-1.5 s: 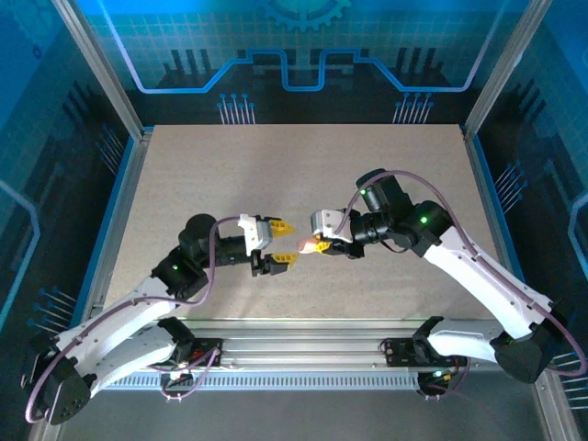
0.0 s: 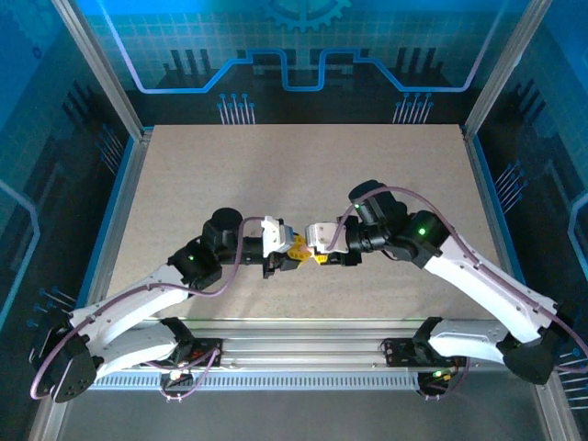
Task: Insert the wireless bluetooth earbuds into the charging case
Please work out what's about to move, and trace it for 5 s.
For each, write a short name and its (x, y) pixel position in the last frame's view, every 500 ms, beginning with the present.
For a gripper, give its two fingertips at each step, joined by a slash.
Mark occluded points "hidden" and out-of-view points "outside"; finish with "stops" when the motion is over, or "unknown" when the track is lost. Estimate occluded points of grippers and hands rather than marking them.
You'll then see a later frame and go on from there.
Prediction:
robot's left gripper: (309, 248)/(310, 254) (311, 249)/(312, 256) (312, 247)/(313, 254) (312, 245)/(312, 259) (303, 248)/(305, 268) (305, 252)/(306, 266) (308, 251)/(309, 262) (309, 253)/(309, 260) (309, 253)/(309, 260) (308, 250)/(308, 256) (307, 248)/(308, 254)
robot's right gripper: (317, 255)/(315, 240) (327, 255)/(327, 232) (321, 259)/(318, 243) (320, 252)/(319, 246) (318, 254)/(317, 249) (315, 255)/(314, 251) (315, 255)/(314, 252) (314, 263)/(311, 241) (313, 258)/(310, 237) (313, 252)/(313, 231) (315, 248)/(316, 227)

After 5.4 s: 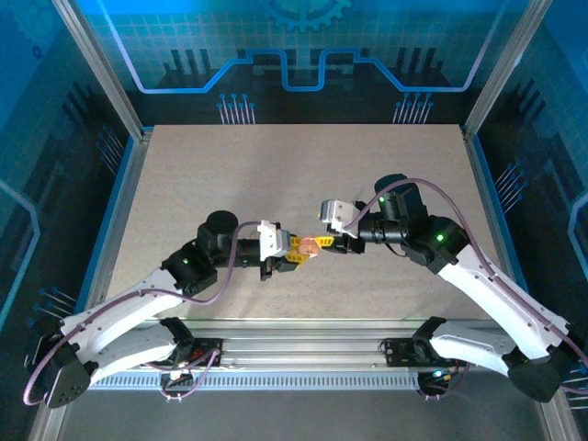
pink charging case: (309, 246) (309, 246) (290, 231) (258, 214) (219, 210) (195, 215) (191, 217) stops
robot's left gripper: (307, 250)/(308, 256) (307, 249)/(308, 256) (290, 234)/(292, 239) (258, 219)/(262, 223) (221, 216)/(226, 217) (198, 219)/(203, 218) (193, 221)/(198, 220) stops
robot's right gripper: (318, 237)/(321, 216) (320, 234)/(324, 213) (319, 228)/(326, 208) (304, 221)/(314, 209) (276, 223)/(287, 215) (258, 231)/(269, 223) (247, 238)/(257, 231) (241, 240)/(249, 233) (250, 244)/(258, 236) (255, 242)/(260, 236) (256, 240)/(260, 236)

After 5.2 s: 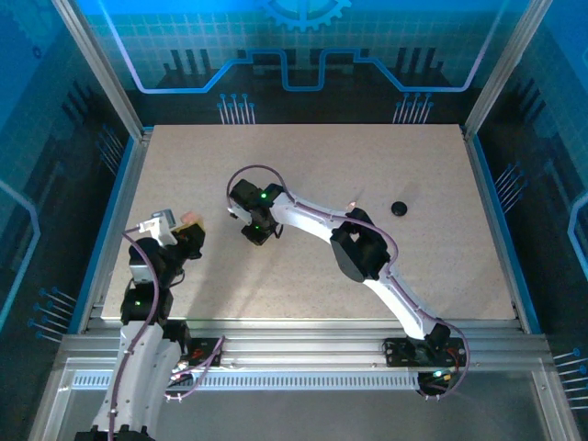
pink charging case: (190, 220) (205, 221) (226, 222) (266, 220) (290, 212) (294, 208) stops
robot's left gripper: (194, 224)/(199, 223) (200, 225)/(204, 224) (228, 227)/(232, 227) (268, 226)/(271, 228) (295, 218)/(299, 221) (297, 212)/(300, 215) stops
robot's right gripper: (257, 239)/(260, 236) (258, 235)/(261, 232) (278, 217)/(282, 214) (296, 200)/(300, 198) (297, 200)/(300, 198) (297, 201)/(300, 198) (293, 198)/(296, 195) (293, 199)/(296, 196) (296, 201)/(298, 198) (298, 201)/(301, 198) (300, 205)/(302, 201)

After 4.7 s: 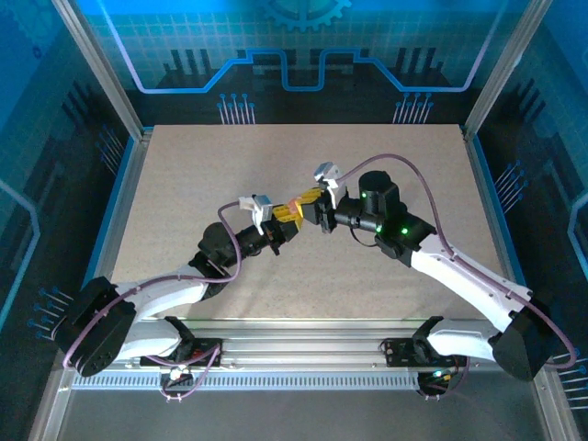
robot's right gripper: (299, 202)/(301, 198) (301, 207)/(303, 203) (301, 211)/(303, 207) (304, 211)/(306, 207) (306, 209)/(309, 205) (304, 210)/(307, 205) (304, 211)/(307, 206) (302, 212)/(305, 207) (303, 214)/(305, 210) stops

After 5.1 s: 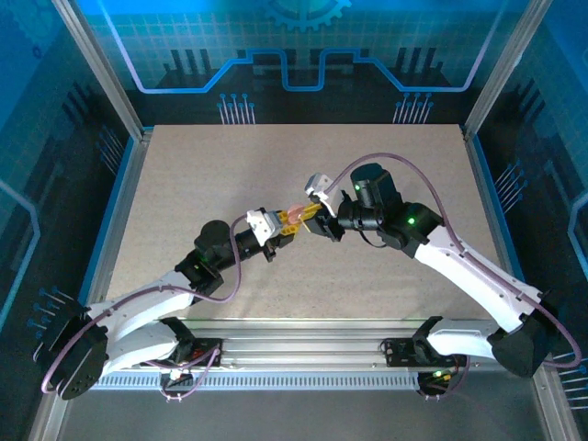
pink charging case: (295, 214) (295, 215) (295, 216) (294, 215) (294, 215) (293, 214) (290, 211) (287, 209) stops
robot's left gripper: (295, 218)/(299, 223) (296, 219)/(299, 225) (295, 220)/(298, 226) (295, 221)/(298, 227) (293, 219)/(297, 225) (293, 218)/(296, 224) (290, 214)/(294, 220) (287, 211)/(291, 216) stops
robot's right gripper: (303, 218)/(305, 213) (304, 219)/(306, 214) (303, 222)/(305, 217) (302, 223)/(305, 218) (302, 221)/(304, 216) (300, 220)/(303, 215) (298, 216)/(302, 212) (296, 214)/(300, 211) (294, 215)/(298, 213) (292, 214)/(296, 212) (288, 215)/(294, 214)

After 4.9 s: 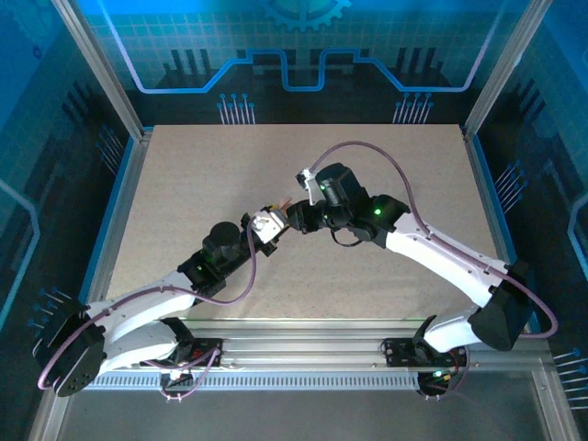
pink charging case: (284, 207) (284, 205) (284, 203) (287, 204) (291, 206) (298, 212) (302, 215) stops
pink earbud: hidden hidden hidden hidden (295, 210) (301, 217) (304, 220) (304, 220) (303, 220) hidden hidden
robot's left gripper: (284, 210)/(289, 215) (285, 208)/(289, 212) (285, 206)/(290, 211) (288, 208)/(292, 213) (291, 209)/(295, 214) (297, 215)/(300, 220) (302, 218)/(305, 224) stops
robot's right gripper: (289, 215)/(293, 214) (288, 213)/(297, 211) (285, 213)/(295, 211) (288, 208)/(299, 205) (304, 202)/(314, 197) (320, 218)/(325, 201) (318, 230)/(319, 211) (313, 233)/(314, 218) (306, 238)/(306, 224) (305, 236)/(305, 223) (305, 232)/(306, 218)

